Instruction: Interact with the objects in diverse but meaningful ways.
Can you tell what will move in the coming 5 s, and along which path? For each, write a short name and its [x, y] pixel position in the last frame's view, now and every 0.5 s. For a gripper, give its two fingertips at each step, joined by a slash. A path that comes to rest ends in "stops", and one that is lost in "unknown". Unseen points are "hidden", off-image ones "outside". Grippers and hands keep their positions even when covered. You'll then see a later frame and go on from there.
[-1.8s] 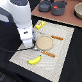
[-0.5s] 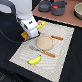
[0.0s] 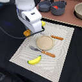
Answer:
toy bread loaf: [30, 32] [37, 29] [42, 28] [45, 31] [48, 34] [50, 37] [48, 39] [45, 41] [44, 42] stops
gripper: [32, 33]/[28, 29] [40, 28]/[35, 25] [45, 28]/[40, 24] [42, 33]/[42, 27] [44, 36]/[45, 30] [48, 40]/[49, 34] [46, 42]/[47, 36] [43, 43]/[44, 37] [42, 45]/[44, 36] [45, 40]/[46, 31] [46, 34]/[47, 24]

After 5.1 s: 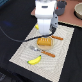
yellow toy banana: [35, 61] [35, 61] [35, 61] [35, 61] hidden hidden [35, 61] [35, 61] [34, 60] [31, 57] hidden
gripper: [46, 34]/[47, 25] [42, 40]/[44, 30] [38, 49]/[37, 37] [34, 58]/[32, 45] [34, 63]/[32, 50] [33, 65]/[32, 52] [32, 66]/[31, 54] [31, 63]/[31, 60] [31, 63]/[31, 60] [26, 59]/[26, 56] [26, 48]/[25, 46]

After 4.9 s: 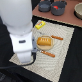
yellow toy banana: hidden [31, 37] [34, 30] [35, 27] [33, 28] [31, 31] [31, 33] hidden [31, 35] stops
gripper: [25, 51]/[25, 48] [28, 39]/[27, 36] [33, 31]/[32, 29] [33, 30]/[32, 28] [31, 30]/[30, 29] [30, 33]/[29, 31] [29, 36]/[28, 34] [30, 39]/[27, 32] [35, 29]/[30, 22] [43, 17]/[35, 13] [46, 15]/[38, 12]

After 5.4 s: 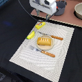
yellow butter box: [40, 25] [40, 25] [40, 25] [40, 25] [40, 25] [40, 25] [41, 21] [40, 17] [37, 21] [33, 26] [32, 36]
gripper: [47, 17]/[39, 14] [47, 21]/[39, 18] [46, 23]/[38, 19] [45, 25]/[37, 20] [44, 26]/[36, 22] [42, 25]/[39, 23] [43, 21]/[40, 20] [43, 16]/[39, 15] [40, 19]/[35, 18] [36, 25]/[31, 24] [35, 33]/[30, 31]

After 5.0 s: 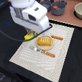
yellow butter box: [32, 36] [30, 46] [30, 53] [32, 56] [34, 57] stops
gripper: [35, 33]/[30, 31] [33, 44]/[28, 42] [32, 53]/[28, 50] [35, 57]/[32, 53] [36, 59]/[33, 54] [38, 61]/[32, 51] [41, 53]/[33, 43] [45, 40]/[35, 31] [47, 34]/[40, 24] [44, 31]/[46, 21] [46, 29]/[49, 19]

